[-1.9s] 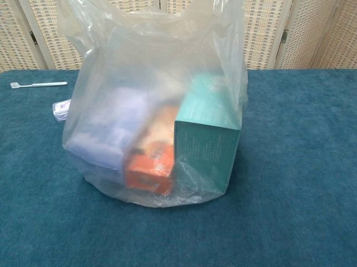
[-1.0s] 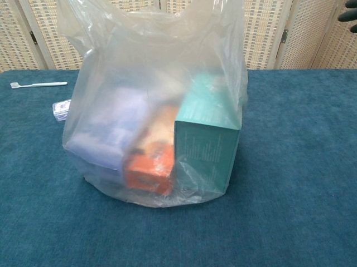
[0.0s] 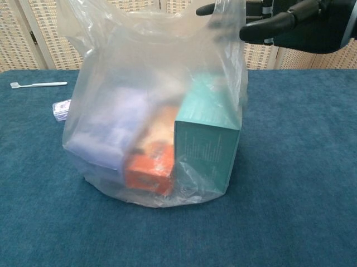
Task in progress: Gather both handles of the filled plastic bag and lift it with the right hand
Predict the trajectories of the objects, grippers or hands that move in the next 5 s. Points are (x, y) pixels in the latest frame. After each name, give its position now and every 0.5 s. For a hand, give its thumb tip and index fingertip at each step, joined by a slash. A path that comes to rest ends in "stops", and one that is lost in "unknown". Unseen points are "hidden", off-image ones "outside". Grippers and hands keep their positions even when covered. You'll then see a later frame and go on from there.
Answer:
filled translucent plastic bag: (155, 103) (154, 103) (154, 104) (154, 103) (156, 102) (156, 102) (156, 102) (157, 102) (155, 103) (149, 103) (140, 102)
black five-fingered robot hand: (241, 34)/(197, 12) (214, 6)/(187, 8) (195, 0)/(153, 0) (204, 0)/(160, 0) (231, 0)/(184, 0) (231, 0)/(184, 0) (234, 0)/(186, 0) (235, 0)/(187, 0) (223, 0)/(178, 0) (191, 0)/(150, 0) (173, 0)/(138, 0)

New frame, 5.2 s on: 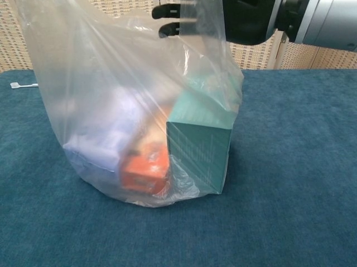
filled translucent plastic bag: (136, 101) (135, 100) (137, 101) (134, 102) (132, 102) (130, 102) (131, 103) (134, 106) (133, 107) (134, 108) (136, 110)
black five-fingered robot hand: (180, 0)/(148, 0) (167, 0)/(126, 0) (166, 0)/(123, 0) (161, 16)/(117, 0) (138, 12)/(109, 8) (109, 3)/(91, 3) (92, 5)/(82, 5) (78, 7)/(72, 7) (73, 9)/(69, 9) (62, 9)/(63, 10) (50, 7)/(47, 8)

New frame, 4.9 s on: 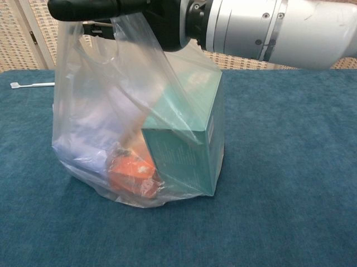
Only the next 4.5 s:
filled translucent plastic bag: (136, 110) (136, 110) (138, 109) (138, 108) (138, 106) (141, 104) (139, 101) (122, 90) (103, 78) (99, 75)
black five-fingered robot hand: (49, 8)/(51, 8) (52, 2)/(28, 5) (65, 0)/(61, 6) (70, 0)/(64, 0) (73, 0)/(57, 0) (92, 0)/(71, 0) (101, 0)/(84, 0) outside outside outside

